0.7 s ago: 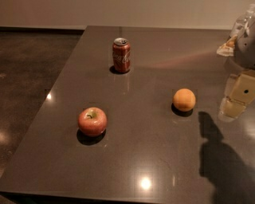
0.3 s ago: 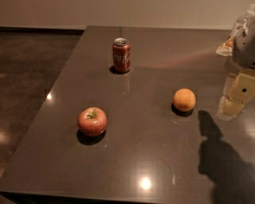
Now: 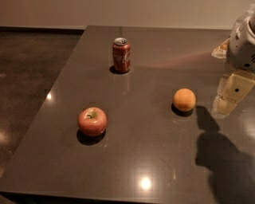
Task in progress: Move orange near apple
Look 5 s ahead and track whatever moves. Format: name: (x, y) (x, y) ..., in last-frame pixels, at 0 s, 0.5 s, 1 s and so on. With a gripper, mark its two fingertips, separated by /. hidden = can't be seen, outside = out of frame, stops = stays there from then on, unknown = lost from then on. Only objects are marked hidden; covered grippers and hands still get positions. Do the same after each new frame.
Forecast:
orange: (184, 100) (184, 100) (184, 100) (184, 100) (184, 100) (183, 102) (174, 103) (161, 104) (145, 110) (138, 113) (134, 117)
robot gripper: (218, 116)/(213, 55) (207, 115)/(203, 62) (199, 118)/(196, 68) (192, 123)/(188, 74) (186, 122)/(184, 80) (181, 115)/(179, 89) (172, 112)/(170, 91) (159, 114)/(156, 92) (144, 121)/(139, 97) (137, 125)/(132, 101) (133, 128)/(127, 104)

